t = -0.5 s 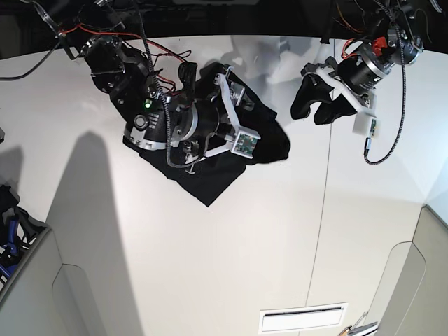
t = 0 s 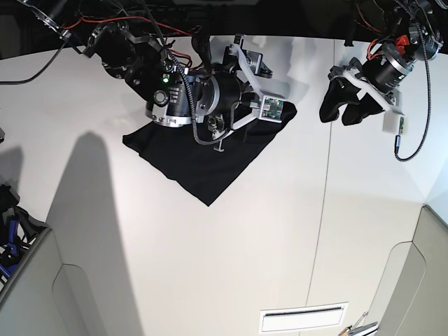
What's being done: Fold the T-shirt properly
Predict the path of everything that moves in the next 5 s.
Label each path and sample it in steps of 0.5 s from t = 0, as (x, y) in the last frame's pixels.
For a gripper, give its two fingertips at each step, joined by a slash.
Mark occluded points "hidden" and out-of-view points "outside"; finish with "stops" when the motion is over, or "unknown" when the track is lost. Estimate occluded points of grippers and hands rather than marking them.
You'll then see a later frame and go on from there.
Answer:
black T-shirt: (209, 132) (209, 132) (209, 132) (210, 131) (219, 132) (224, 129) (224, 127) (229, 128) (233, 129) stops
robot's left gripper: (344, 124)/(321, 119) (313, 123)/(310, 122) (195, 90)/(194, 89) (205, 89)/(205, 89) (254, 123)/(254, 123) (265, 158)/(265, 158) (275, 117)/(274, 117) (267, 118)/(266, 118) (269, 140)/(268, 140) (324, 121)/(323, 121) (329, 17)/(328, 17)
robot's right gripper: (268, 80)/(260, 114) (270, 149)/(257, 170) (198, 227)/(197, 227) (218, 195)/(218, 195) (198, 166)/(197, 166) (200, 129)/(200, 129) (167, 149)/(167, 149) (187, 114)/(187, 114) (203, 109)/(203, 109) (167, 96)/(167, 96) (128, 19)/(128, 19)

